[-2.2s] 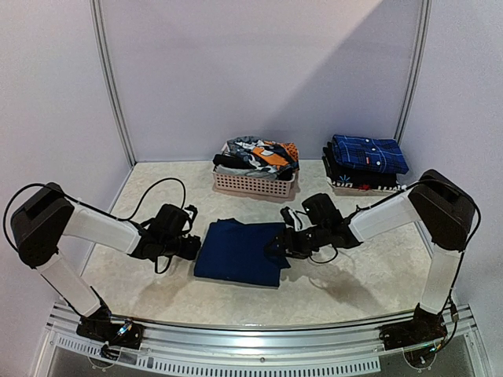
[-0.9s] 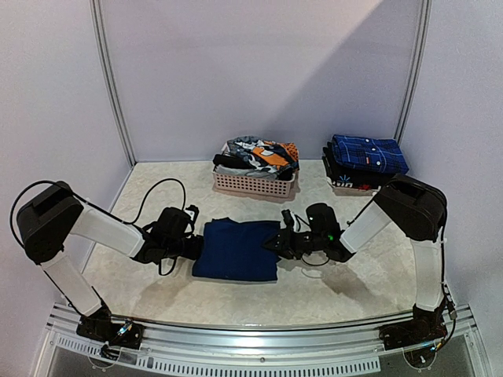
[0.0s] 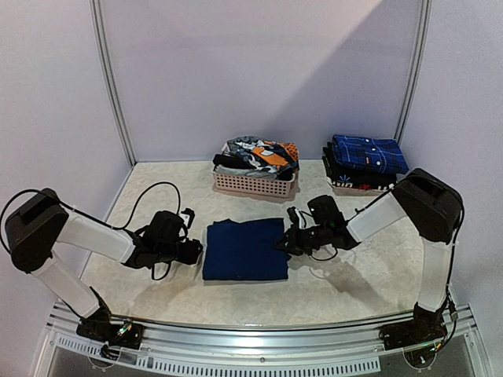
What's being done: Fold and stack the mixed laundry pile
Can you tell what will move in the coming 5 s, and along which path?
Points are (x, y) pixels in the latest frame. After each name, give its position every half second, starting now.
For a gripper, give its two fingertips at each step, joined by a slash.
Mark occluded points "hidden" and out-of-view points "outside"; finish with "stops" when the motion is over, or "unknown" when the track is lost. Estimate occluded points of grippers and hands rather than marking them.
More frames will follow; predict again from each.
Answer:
folded navy garment: (246, 250) (276, 245) (299, 235) (320, 216) (331, 195) (334, 174) (335, 158) (338, 148) (346, 143) (359, 136) (364, 142)
robot's left gripper: (188, 244)/(202, 248) (174, 235)/(200, 242) (165, 231)/(192, 238) (164, 232)/(191, 239) (164, 232)/(191, 239) (164, 232)/(191, 239) (164, 232)/(191, 239) (165, 233)/(191, 240) (166, 236)/(192, 244) stops
robot's right gripper: (274, 246)/(276, 247) (303, 241)/(305, 242) (324, 229)/(326, 228) (341, 194)/(343, 194) (344, 170)/(346, 169) (341, 151)/(343, 150) (342, 137)/(344, 136) (345, 124)/(347, 123) (359, 121)/(361, 120) (378, 113)/(379, 112) (383, 128)/(384, 128)

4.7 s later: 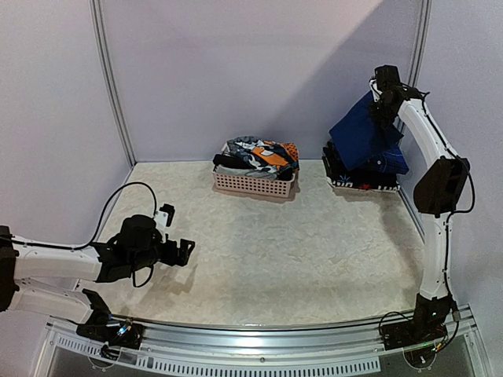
folded navy garment: (364, 134) (365, 146) (376, 147) (376, 150) stops
robot's right gripper: (381, 113)/(383, 112) (384, 132)/(386, 132) (397, 138)/(399, 138) (393, 143)/(399, 144) (390, 143)/(407, 145) (390, 126)/(415, 130) (379, 125)/(404, 128) (350, 130)/(372, 129) (350, 149)/(368, 147) (353, 152)/(368, 150) (356, 153)/(367, 151)

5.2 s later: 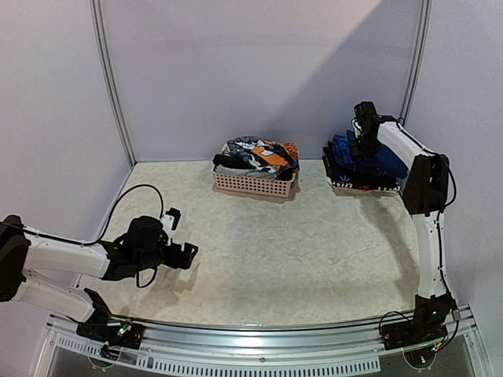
robot's left gripper: (172, 241)/(198, 250) (173, 242)/(198, 250) (173, 242)/(198, 250) (174, 242)/(199, 251) (174, 242)/(199, 250) (174, 241)/(199, 249) (174, 241)/(199, 249) (176, 240)/(200, 248) (179, 234)/(204, 242) (179, 221)/(204, 227) (165, 218)/(193, 223)
robot's right gripper: (357, 153)/(367, 151) (355, 153)/(368, 151) (352, 153)/(366, 149) (355, 151)/(361, 149) (355, 148)/(357, 148) (352, 144)/(354, 143) (345, 145)/(353, 143) (329, 147)/(344, 145) (322, 157)/(337, 157) (310, 132)/(327, 132) (296, 144)/(314, 145)

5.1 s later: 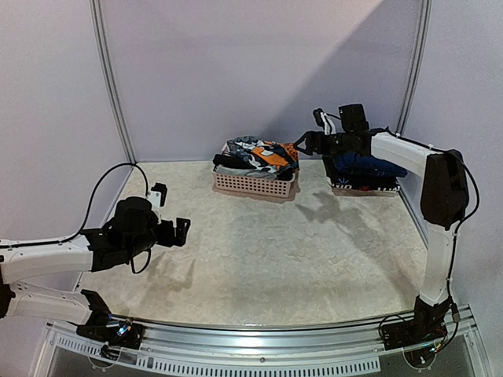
orange and blue patterned shorts: (263, 154) (263, 154) (263, 154) (262, 155) (260, 155) (256, 157) (250, 162) (253, 177) (266, 192) (270, 192) (274, 191)
robot's left gripper: (161, 218)/(190, 223) (161, 218)/(190, 225) (162, 220)/(191, 227) (163, 222)/(192, 229) (163, 222)/(191, 229) (161, 223)/(189, 230) (157, 224)/(184, 230) (154, 225)/(180, 231) (175, 234)/(198, 243) (223, 216)/(246, 229) (250, 202)/(260, 207)
robot's right gripper: (294, 146)/(312, 149) (289, 148)/(305, 151) (286, 151)/(297, 155) (287, 151)/(290, 152) (280, 153)/(280, 153) (257, 128)/(257, 128) (222, 113)/(222, 113) (222, 109)/(222, 108) (282, 159)/(283, 159) (275, 155)/(275, 155) (283, 148)/(283, 148)

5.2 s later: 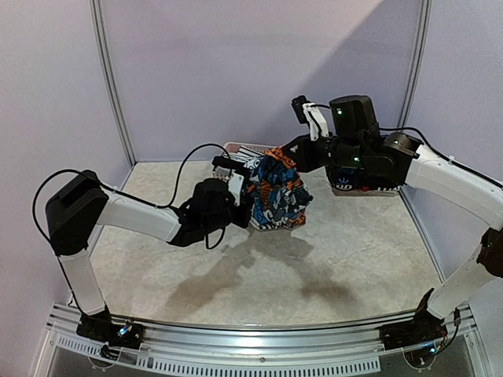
orange and blue patterned shorts: (276, 191) (258, 190) (221, 204) (213, 221) (218, 238) (221, 246) (243, 244) (246, 241) (251, 238) (257, 236) (262, 233)
robot's left gripper: (253, 201)/(253, 201) (223, 189)/(223, 189) (185, 181)/(186, 181) (163, 181)/(163, 181) (207, 209)/(207, 209) (219, 223)/(219, 223) (204, 238)/(214, 245) (196, 250)/(212, 263) (211, 284)/(228, 301) (223, 283)/(223, 283) (195, 237)/(195, 237)
robot's right gripper: (283, 150)/(284, 150) (281, 147)/(281, 147) (258, 153)/(258, 153) (261, 176)/(261, 176) (298, 205)/(299, 204) (304, 206)/(305, 206) (326, 206)/(326, 206) (330, 203)/(331, 203) (330, 205)/(330, 205) (331, 208)/(331, 208) (332, 190)/(332, 190)

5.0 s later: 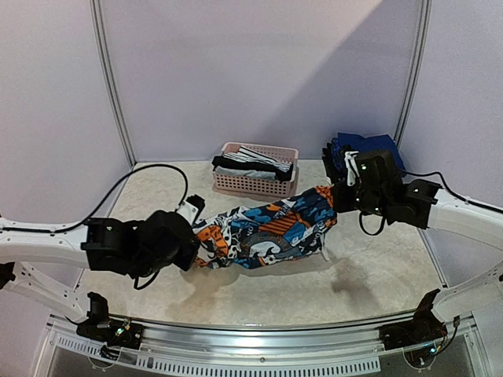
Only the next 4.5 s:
orange and blue patterned shorts: (263, 233) (247, 222) (242, 233) (242, 240) (245, 246) stops
robot's left gripper: (195, 237)/(195, 237) (149, 175)/(149, 175) (138, 161)/(138, 161) (160, 206)/(160, 206) (175, 217)/(175, 217) (160, 214)/(184, 218) (164, 247)/(185, 249) (174, 257)/(192, 257) (177, 259)/(185, 259) (177, 250)/(177, 250)
robot's right gripper: (332, 190)/(332, 190) (341, 144)/(341, 144) (362, 144)/(363, 144) (341, 199)/(341, 199) (337, 210)/(337, 210) (332, 214)/(332, 214) (333, 214)/(333, 214) (332, 215)/(332, 215) (331, 217)/(331, 217) (329, 218)/(333, 218)

